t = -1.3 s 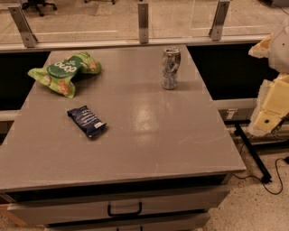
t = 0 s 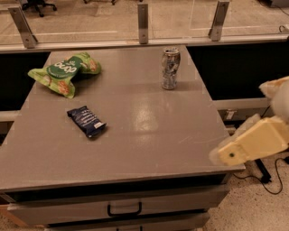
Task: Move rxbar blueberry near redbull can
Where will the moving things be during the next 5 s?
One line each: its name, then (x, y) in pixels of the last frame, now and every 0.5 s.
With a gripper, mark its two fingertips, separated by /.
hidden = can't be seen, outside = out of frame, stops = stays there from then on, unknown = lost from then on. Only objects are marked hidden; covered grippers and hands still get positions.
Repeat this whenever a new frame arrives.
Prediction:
robot gripper: (213, 157)/(261, 87) (184, 149)/(240, 85) (156, 141)/(219, 84) (129, 135)/(198, 83) (109, 134)/(179, 86) (90, 132)/(162, 88) (75, 130)/(146, 88) (64, 133)/(134, 92) (64, 143)/(125, 104) (64, 149)/(118, 114) (64, 149)/(116, 115)

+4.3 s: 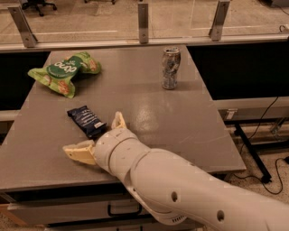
dark blue rxbar blueberry: (87, 122) (87, 122) (87, 122) (87, 122) (87, 122) (89, 119) (95, 114) (119, 107) (144, 101) (152, 100) (156, 97)
robot gripper: (65, 148)/(118, 113) (64, 149)/(117, 114) (63, 150)/(115, 115) (61, 141)/(112, 109) (59, 132)/(110, 103) (69, 124)/(97, 108) (81, 115)/(101, 105) (107, 107)/(126, 99) (132, 100)/(151, 93) (140, 99)/(159, 94) (144, 96)/(163, 91)

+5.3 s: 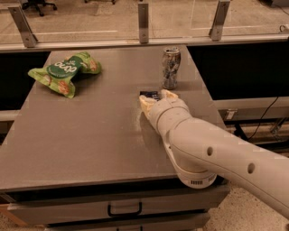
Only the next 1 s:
robot gripper: (141, 97)/(163, 92) (130, 105)/(185, 90) (131, 110)/(200, 94)

